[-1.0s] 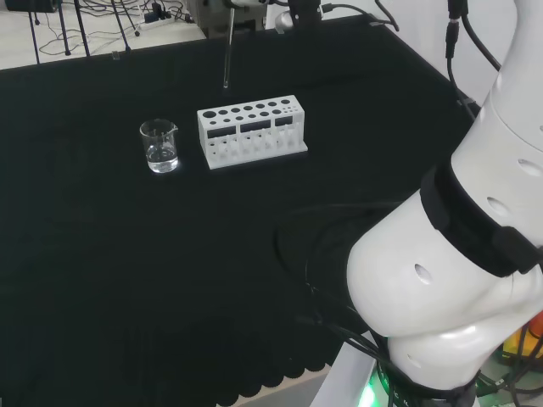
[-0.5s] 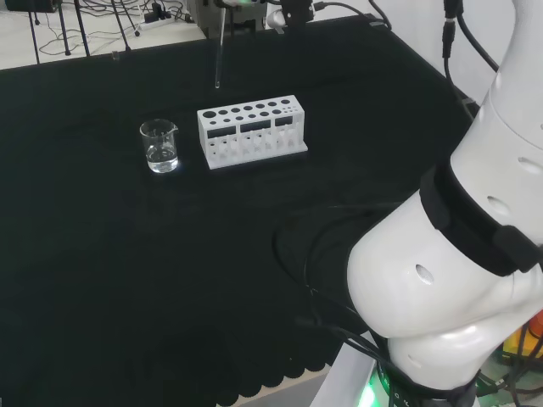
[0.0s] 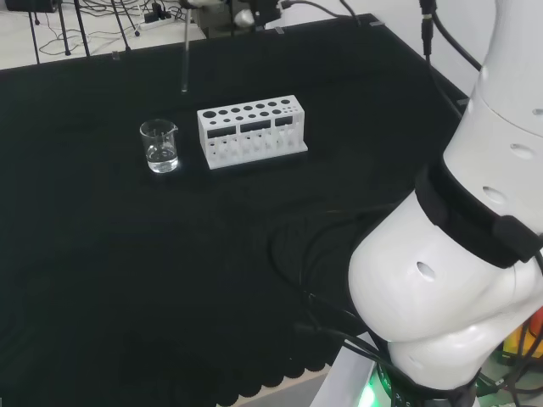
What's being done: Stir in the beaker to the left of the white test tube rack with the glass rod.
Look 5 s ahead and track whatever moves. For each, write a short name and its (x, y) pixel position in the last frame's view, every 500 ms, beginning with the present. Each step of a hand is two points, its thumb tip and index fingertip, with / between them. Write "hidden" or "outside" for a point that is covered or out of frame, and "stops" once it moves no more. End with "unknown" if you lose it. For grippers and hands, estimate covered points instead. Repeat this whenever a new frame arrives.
glass stirring rod: (187, 42) (150, 67) (147, 87) (150, 101) (151, 108) (155, 107) (164, 109) (154, 113) (150, 110) (159, 107) (171, 105)
black and white robot hand: (191, 3)/(183, 3) (154, 26)/(146, 26) (151, 46)/(143, 46) (153, 61)/(145, 61) (153, 69)/(146, 69) (157, 69)/(150, 69) (166, 71)/(159, 72) (156, 76)/(150, 77) (152, 72)/(145, 73) (162, 69)/(155, 70) (175, 66)/(168, 67)

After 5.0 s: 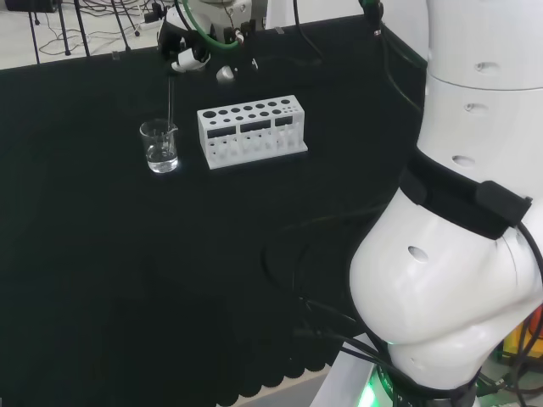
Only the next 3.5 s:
glass stirring rod: (171, 105) (166, 106) (160, 107) (156, 111) (153, 115) (151, 110) (154, 109) (153, 113)
black and white robot hand: (175, 66)/(168, 67) (169, 67)/(162, 68) (163, 69)/(156, 70) (159, 73)/(152, 73) (155, 78)/(148, 78) (152, 73)/(146, 73) (156, 71)/(150, 72) (155, 76)/(148, 77)

